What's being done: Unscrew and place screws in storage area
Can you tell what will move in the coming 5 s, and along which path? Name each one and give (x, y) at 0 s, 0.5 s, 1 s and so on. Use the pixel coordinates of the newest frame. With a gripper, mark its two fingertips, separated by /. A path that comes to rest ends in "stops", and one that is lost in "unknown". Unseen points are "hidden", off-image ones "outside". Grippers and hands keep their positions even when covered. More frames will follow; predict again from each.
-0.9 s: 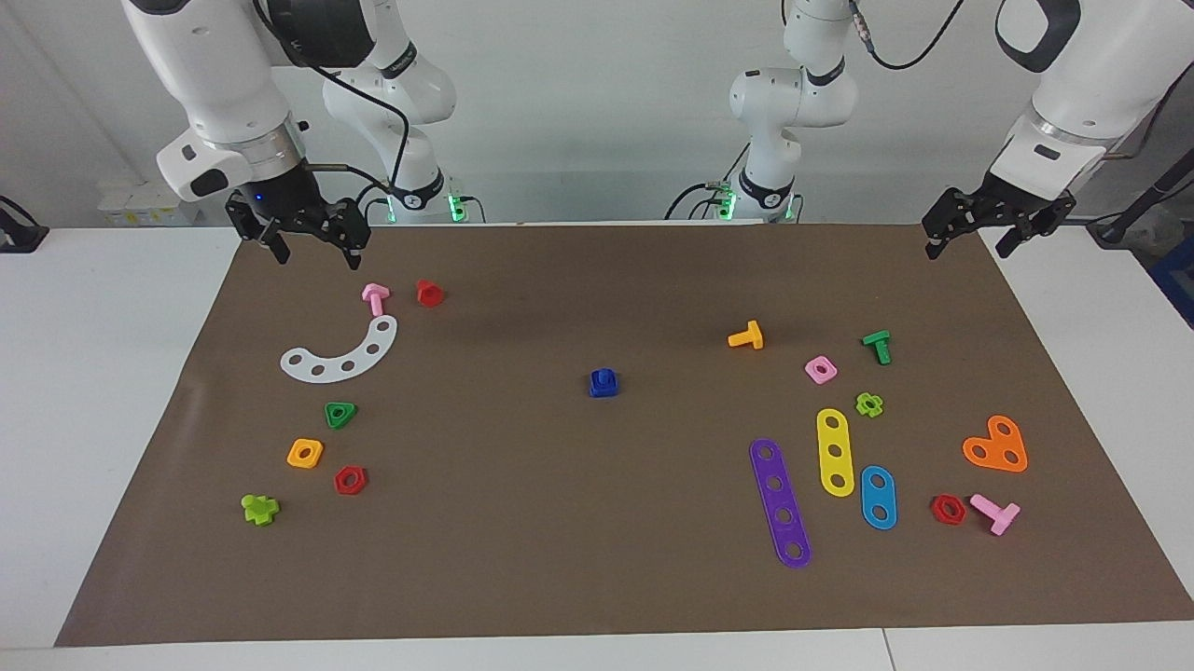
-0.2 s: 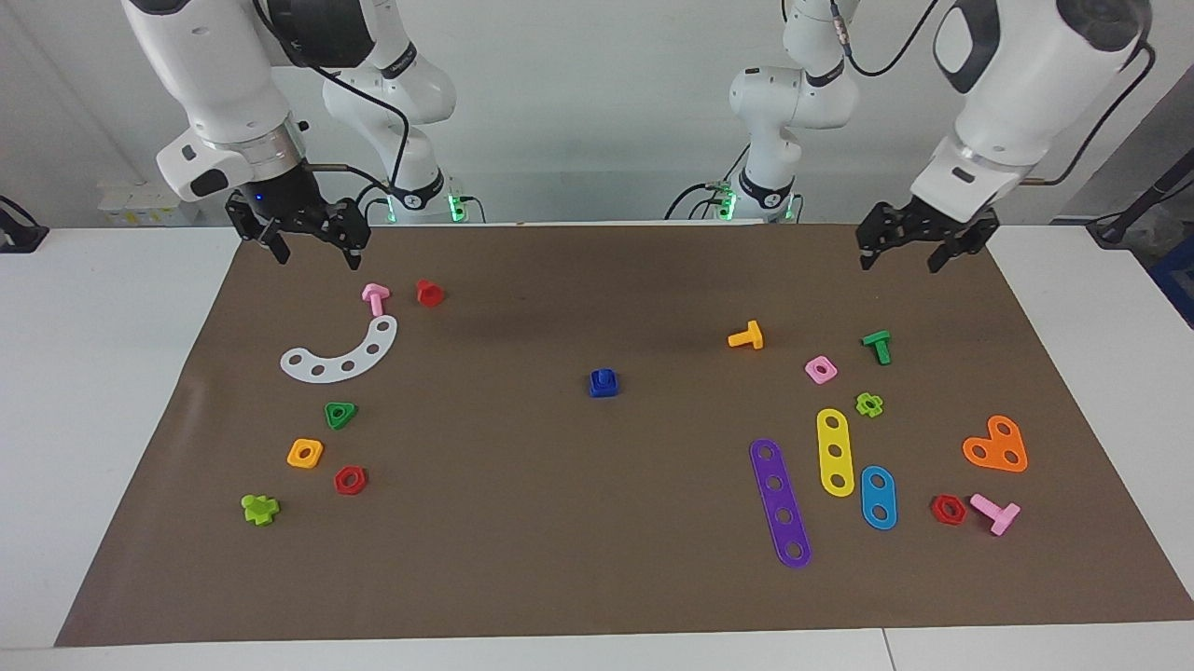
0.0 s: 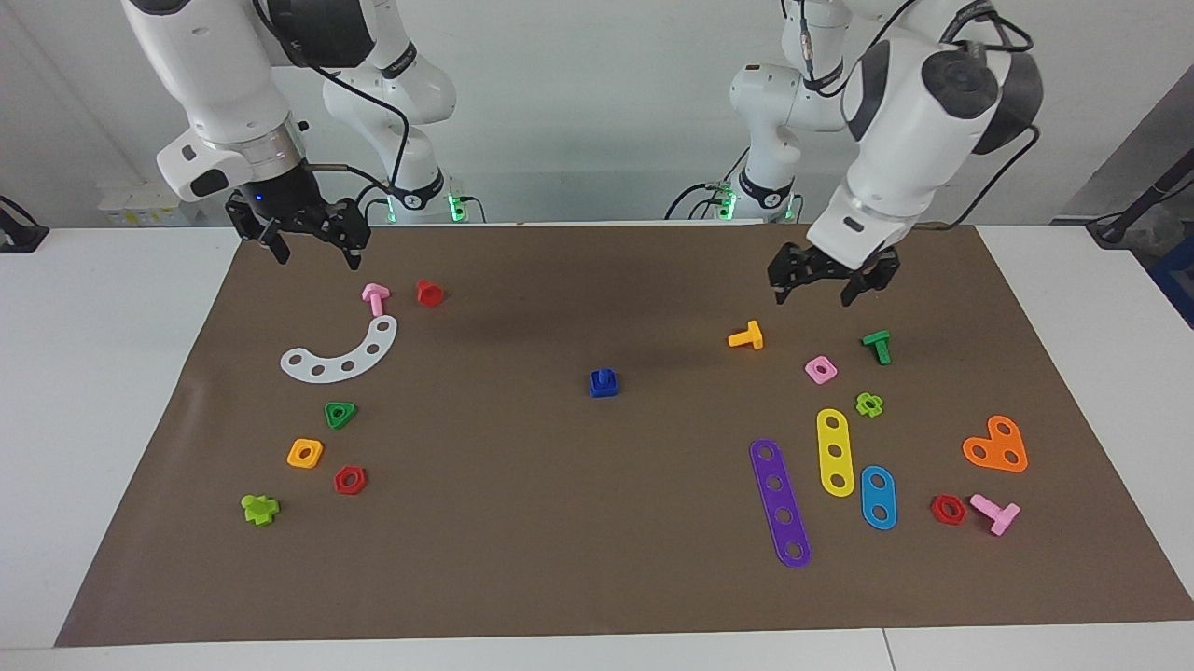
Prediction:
blue square nut: (603, 380) (603, 380) (603, 380) (603, 380) (605, 378) (638, 383) (688, 393) (753, 392) (763, 385) stops
robot's left gripper: (781, 300)/(842, 301) (654, 362)/(707, 358) (583, 391)/(632, 386) (578, 385)/(623, 383) (587, 385)/(619, 385) (593, 377)/(617, 377) (663, 392)/(689, 388) (743, 390)/(769, 390) (753, 382)/(777, 382) (749, 384)/(794, 384) (804, 367)/(856, 366)
robot's right gripper: (287, 258)/(353, 264) (287, 258)/(353, 264) (287, 258)/(353, 264) (287, 258)/(353, 264) (287, 258)/(353, 264) (287, 258)/(353, 264) (286, 258)/(352, 264) (291, 262)/(354, 267) (380, 300)/(438, 304) (499, 352)/(552, 357) (560, 371)/(609, 374)

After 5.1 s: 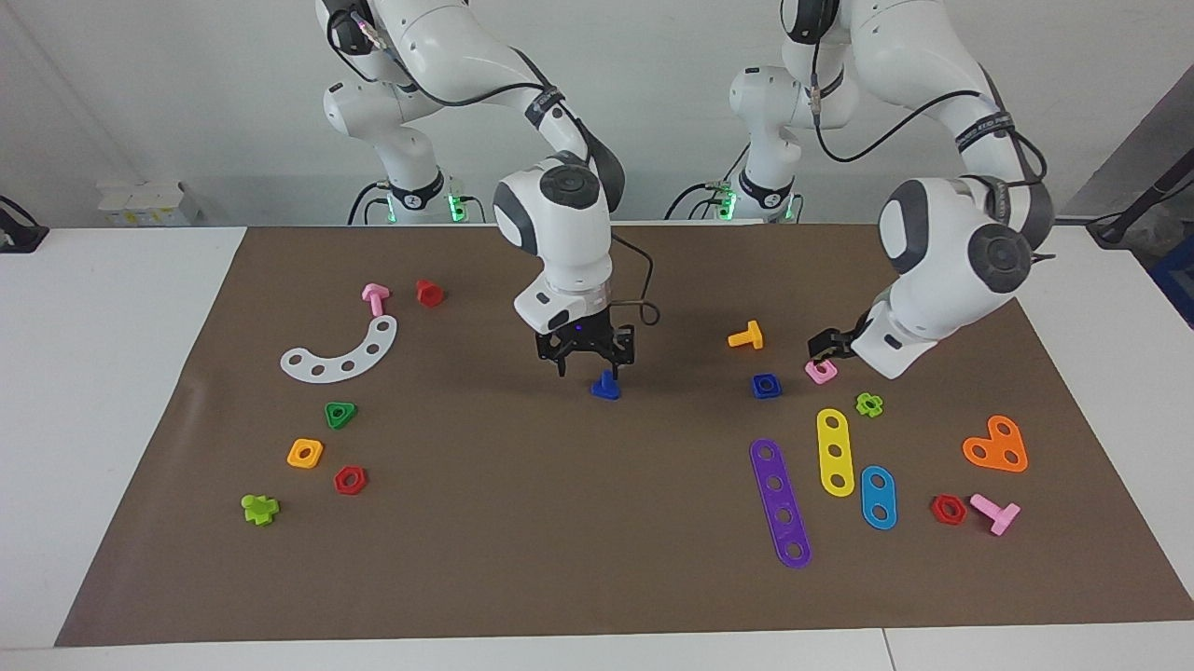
blue screw: (604, 386) (604, 386) (604, 386) (607, 386) (600, 387) (518, 404) (441, 422) (409, 426) (400, 424) stops
robot's left gripper: (817, 361)/(870, 360) (893, 301)/(953, 300) (943, 244)/(1002, 244) (935, 254)/(997, 251) (940, 262)/(1002, 261) stops
robot's right gripper: (564, 373)/(613, 376) (584, 389)/(627, 390) (594, 386)/(625, 387) (598, 386)/(623, 386) (604, 385)/(614, 385) (514, 399)/(524, 400) (424, 420)/(435, 423) (399, 420)/(409, 423) (382, 418)/(401, 423) (328, 383)/(385, 395) (272, 296)/(336, 309)

